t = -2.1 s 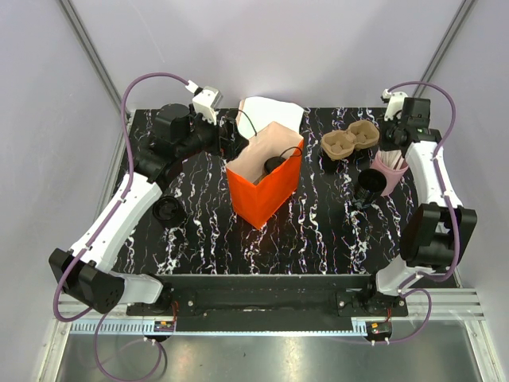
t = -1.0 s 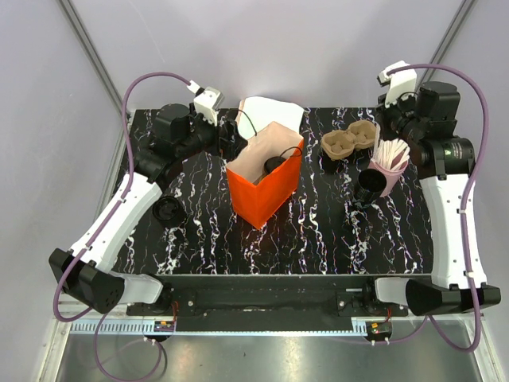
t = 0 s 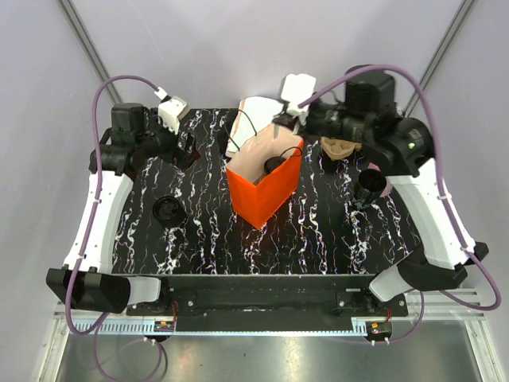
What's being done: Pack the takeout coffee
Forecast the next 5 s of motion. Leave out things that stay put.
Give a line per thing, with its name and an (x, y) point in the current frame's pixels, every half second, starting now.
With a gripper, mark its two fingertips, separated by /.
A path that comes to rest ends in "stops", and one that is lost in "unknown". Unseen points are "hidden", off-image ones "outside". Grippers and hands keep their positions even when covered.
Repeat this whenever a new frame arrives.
white wrapped straw: (277, 130) (261, 144) (246, 157) (246, 166) hidden hidden hidden hidden hidden hidden hidden
robot's left gripper: (176, 139)/(200, 154) (175, 145)/(198, 159) (173, 147)/(196, 161) (173, 146)/(196, 160) (176, 146)/(198, 161) (177, 146)/(199, 162) (191, 149)/(212, 169) (203, 151)/(224, 170) (210, 144)/(231, 163) (220, 148)/(238, 165) (224, 148)/(240, 163)
robot's right gripper: (274, 118)/(274, 118) (245, 146)/(245, 146) (238, 152)/(238, 152) (243, 165)/(243, 155) (264, 148)/(277, 112) (316, 115)/(346, 89) (339, 131)/(368, 117) (314, 107)/(334, 98) (289, 121)/(304, 113) (288, 133)/(296, 127) (290, 130)/(299, 123)

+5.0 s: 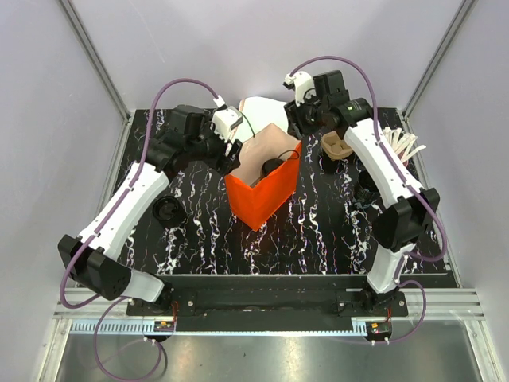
orange paper bag: (262, 177) (262, 177) (262, 177) (262, 177) (263, 176) (265, 179) (270, 181) stops
robot's left gripper: (223, 148)/(240, 163) (227, 151)/(237, 161) (229, 155)/(235, 160) (230, 155)/(233, 158) (231, 151)/(233, 153) (237, 147)/(239, 149) (245, 143)/(248, 146) (253, 142)/(257, 147) (238, 127)/(255, 145) (200, 111)/(227, 132) (136, 102)/(170, 111)
robot's right gripper: (289, 132)/(299, 125) (285, 130)/(295, 122) (286, 138)/(293, 132) (291, 140)/(292, 140) (294, 144)/(294, 144) (300, 157)/(300, 157) (303, 169)/(303, 169) (302, 178)/(308, 174) (300, 170)/(322, 151) (310, 151)/(337, 129) (333, 120)/(367, 103)

